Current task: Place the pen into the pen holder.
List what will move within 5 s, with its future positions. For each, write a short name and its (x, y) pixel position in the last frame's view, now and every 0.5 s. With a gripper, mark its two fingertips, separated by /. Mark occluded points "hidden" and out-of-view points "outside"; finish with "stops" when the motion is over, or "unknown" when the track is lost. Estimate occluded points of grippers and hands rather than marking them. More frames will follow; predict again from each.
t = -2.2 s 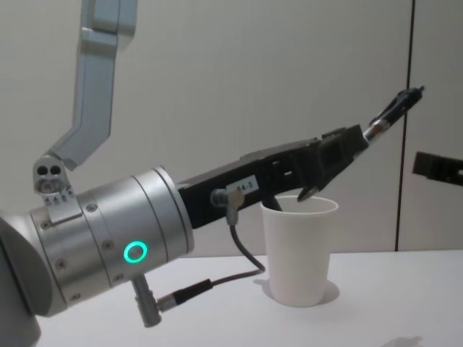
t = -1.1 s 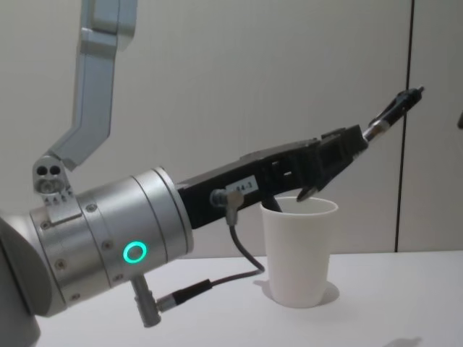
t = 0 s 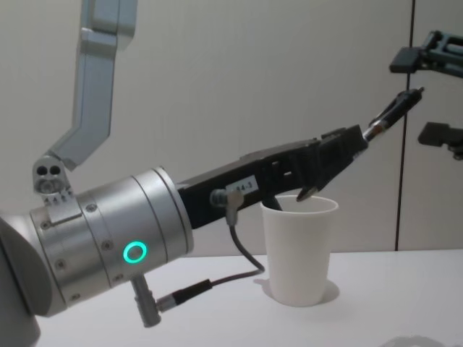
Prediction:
right gripper: (394, 61)/(422, 134) (370, 66)/(401, 137) (364, 68)/(396, 137) (358, 69)/(391, 138) (354, 67)/(386, 137) (352, 65)/(382, 136) (352, 65)/(383, 136) (354, 70)/(384, 137) (358, 80)/(383, 133) (368, 96)/(380, 121) (370, 100)/(380, 119)

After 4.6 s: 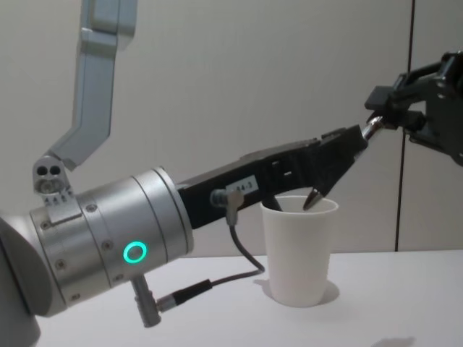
black and silver ballpoint pen: (359, 145) (365, 147) (365, 147) (386, 142) (404, 133) (409, 105) (396, 94) (371, 95) (348, 104) (329, 125) (314, 144)
left gripper: (361, 139)/(346, 138) (360, 139)/(345, 138) (378, 134)/(335, 140) (387, 133)/(326, 142) (394, 132)/(320, 143) stops
right gripper: (370, 99)/(379, 119) (370, 100)/(381, 119) (370, 100)/(381, 119) (390, 98)/(399, 114) (407, 90)/(415, 104) (412, 65)/(421, 74) (396, 57)/(407, 65) (365, 63)/(379, 68) (339, 75)/(354, 80) (318, 97)/(332, 103) (304, 117)/(317, 123)

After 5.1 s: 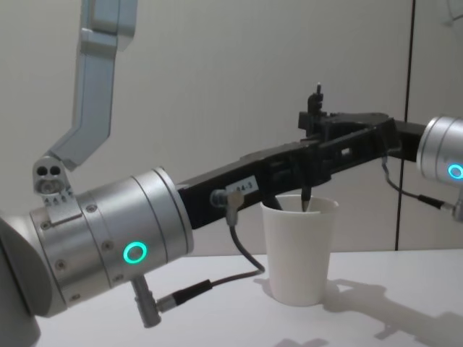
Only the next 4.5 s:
black and silver ballpoint pen: (312, 148) (313, 188) (315, 227) (315, 235) stops
left gripper: (394, 132)/(320, 143) (394, 133)/(320, 143) (394, 133)/(320, 144) (371, 147)/(299, 152) (343, 166)/(272, 162) (315, 184)/(246, 171) (271, 184)/(203, 164) (236, 184)/(167, 157) (232, 183)/(163, 155) (231, 183)/(162, 155)
right gripper: (301, 121)/(315, 127) (298, 118)/(328, 124) (294, 115)/(342, 121) (311, 126)/(364, 128) (333, 139)/(388, 139) (354, 153)/(412, 149) (379, 174)/(440, 169) (398, 191)/(462, 184) stops

